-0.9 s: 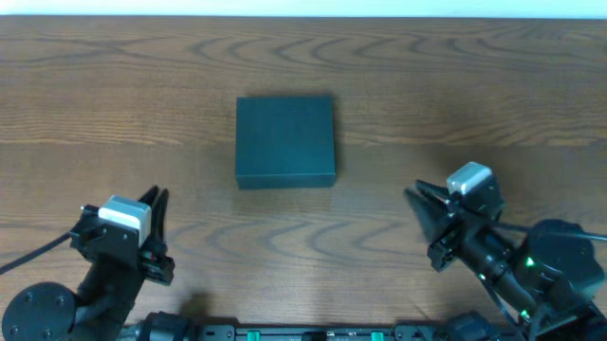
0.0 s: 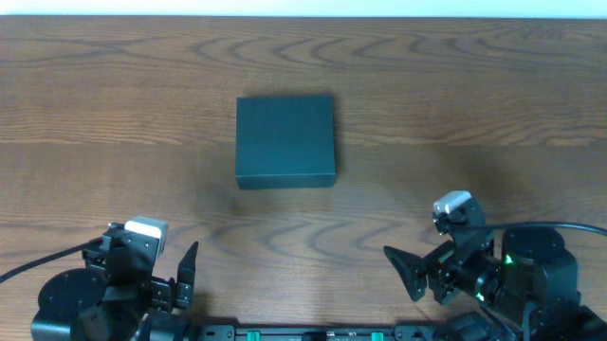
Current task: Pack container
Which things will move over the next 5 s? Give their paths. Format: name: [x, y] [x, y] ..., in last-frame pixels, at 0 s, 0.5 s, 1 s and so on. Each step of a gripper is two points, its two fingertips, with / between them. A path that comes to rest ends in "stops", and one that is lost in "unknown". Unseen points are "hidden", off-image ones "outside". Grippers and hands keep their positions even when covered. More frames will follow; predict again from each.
robot's left gripper: [135, 227]/[194, 244] [140, 222]/[195, 232] [152, 222]/[201, 223] [152, 216]/[200, 214] stops
robot's right gripper: [385, 249]/[430, 218] [386, 254]/[430, 223] [386, 254]/[430, 223] [386, 254]/[430, 223] [386, 254]/[430, 223] [386, 253]/[431, 222] [399, 248]/[446, 220] [393, 256]/[436, 232] [390, 259]/[432, 235] stops

